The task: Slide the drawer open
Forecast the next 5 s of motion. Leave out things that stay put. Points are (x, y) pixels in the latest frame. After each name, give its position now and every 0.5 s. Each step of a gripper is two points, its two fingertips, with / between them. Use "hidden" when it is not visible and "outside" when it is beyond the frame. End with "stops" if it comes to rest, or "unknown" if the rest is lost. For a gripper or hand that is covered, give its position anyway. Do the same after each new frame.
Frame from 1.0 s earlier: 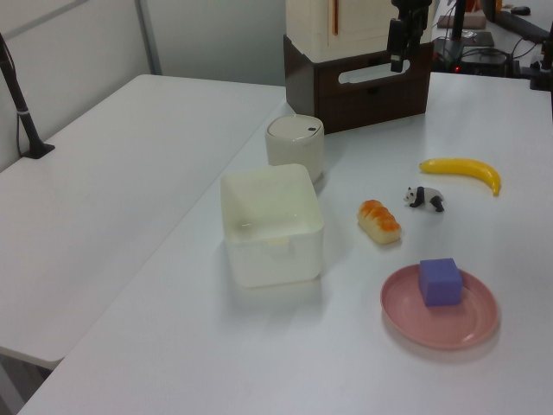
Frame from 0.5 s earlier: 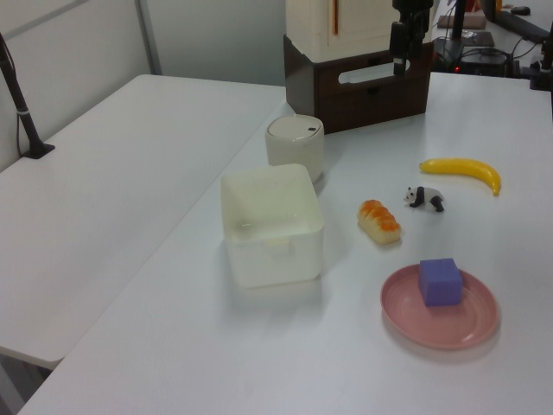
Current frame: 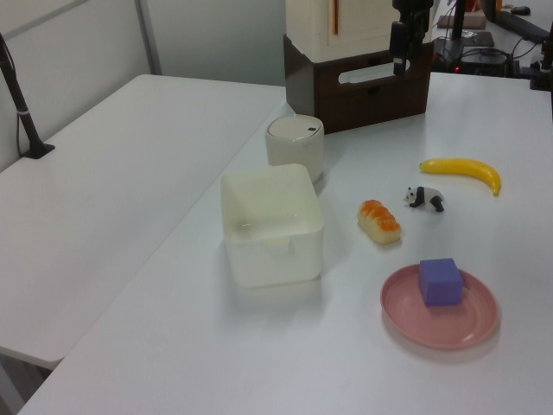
gripper: (414, 56)/(399, 72) (410, 57)/(402, 74) (400, 63)/(412, 79) (379, 70)/(391, 89) (371, 65)/(382, 88) (371, 65)/(381, 90) (376, 65)/(384, 89) (380, 65)/(387, 87) (379, 65)/(387, 85) (380, 73)/(384, 84) (380, 75)/(382, 79)

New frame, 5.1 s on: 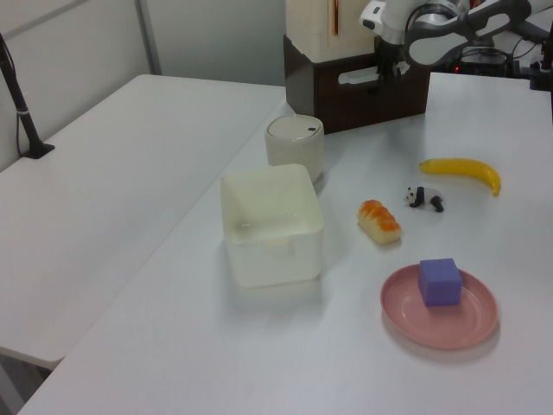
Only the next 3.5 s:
dark brown drawer with white handle: (374, 72) (375, 74) (381, 80) stops
gripper: (380, 75)/(382, 79) (381, 76)/(383, 80) (391, 85)/(393, 89) (395, 88)/(398, 93) (390, 80)/(401, 101) (391, 83)/(401, 104) (397, 65)/(395, 84) (405, 64)/(389, 78)

